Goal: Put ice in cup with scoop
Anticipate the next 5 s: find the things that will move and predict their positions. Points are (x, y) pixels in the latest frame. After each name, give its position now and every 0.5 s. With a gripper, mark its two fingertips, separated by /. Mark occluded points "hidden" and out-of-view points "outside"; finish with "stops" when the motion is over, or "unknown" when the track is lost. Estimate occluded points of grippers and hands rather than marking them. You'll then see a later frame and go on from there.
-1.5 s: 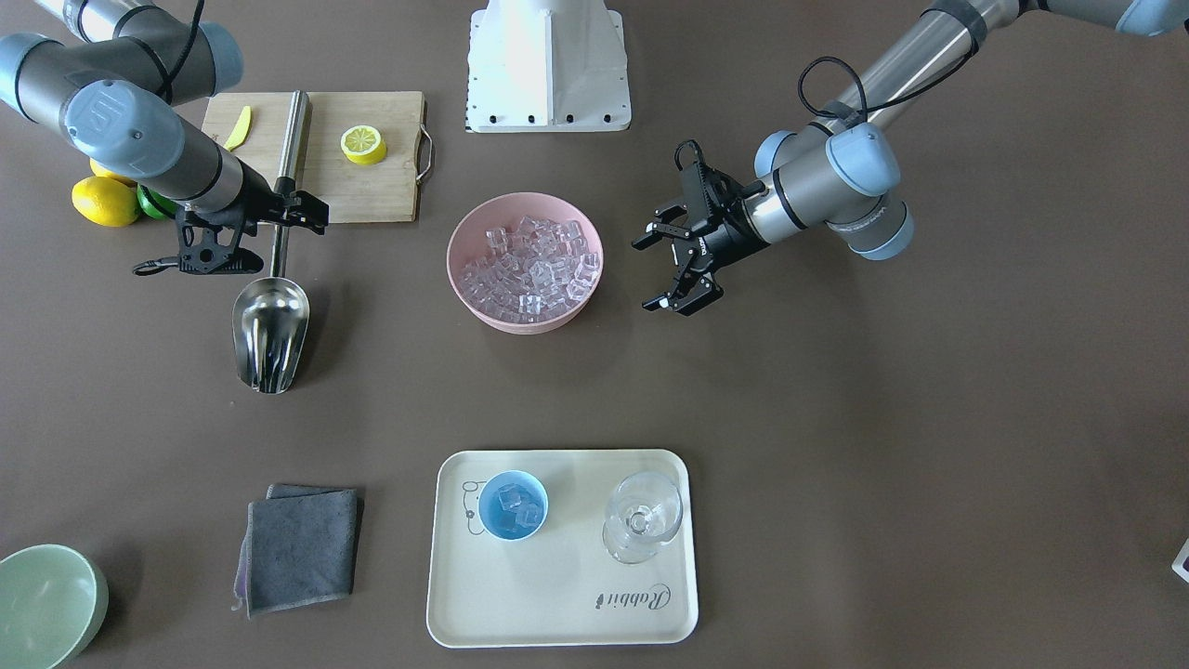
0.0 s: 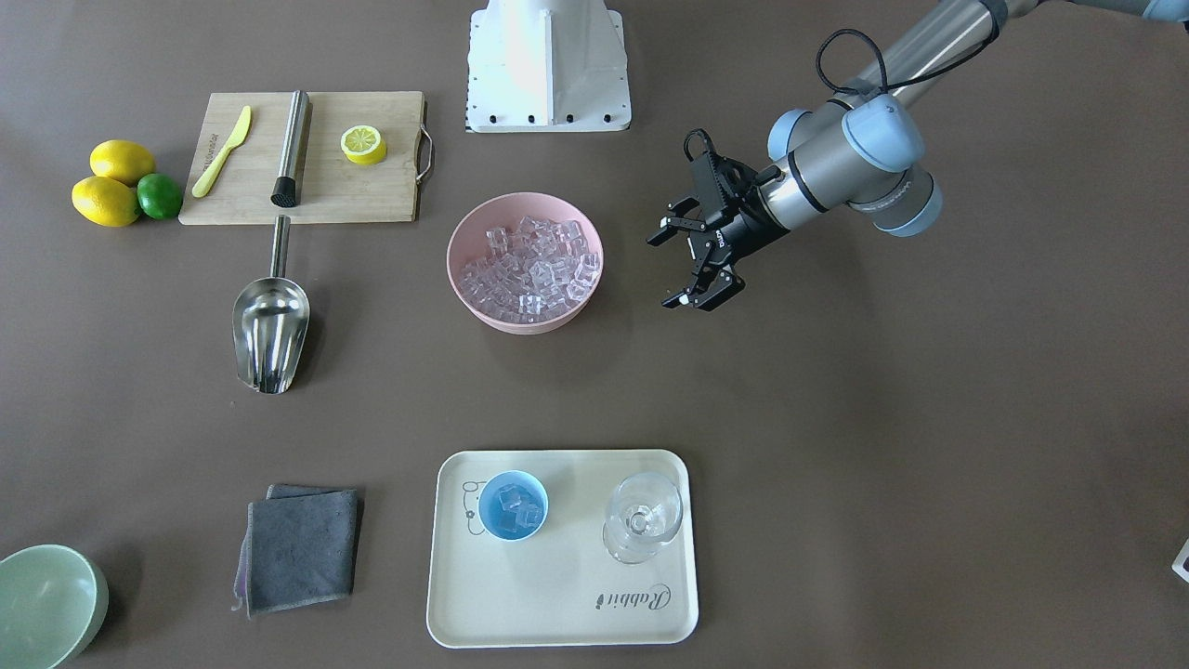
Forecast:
robot's left gripper: (667, 309)/(651, 252) (666, 298)/(648, 241) (721, 291)/(694, 233) (878, 297)/(826, 244) (1100, 263)/(1027, 226) outside/(1149, 200) outside outside outside stops

